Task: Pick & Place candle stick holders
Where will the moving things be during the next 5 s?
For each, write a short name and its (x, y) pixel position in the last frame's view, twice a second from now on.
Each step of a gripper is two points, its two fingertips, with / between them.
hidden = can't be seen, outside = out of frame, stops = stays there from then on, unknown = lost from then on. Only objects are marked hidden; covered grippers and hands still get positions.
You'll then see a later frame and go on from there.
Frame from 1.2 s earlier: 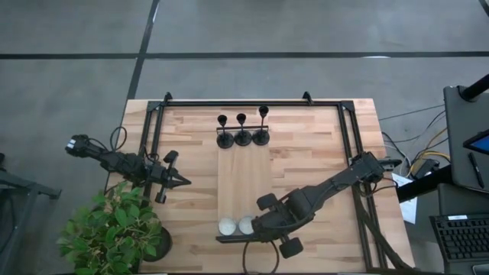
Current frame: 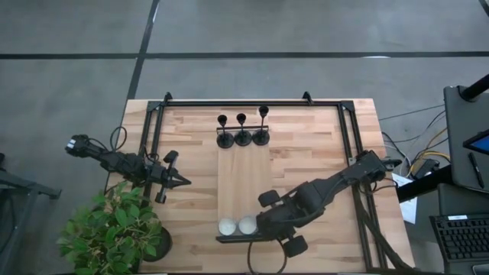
robot's right gripper: (274, 234)/(271, 229) (279, 221)/(279, 221) (280, 219)/(280, 219) (297, 182)/(297, 182) (301, 166)/(301, 166) (314, 163)/(314, 163) stops

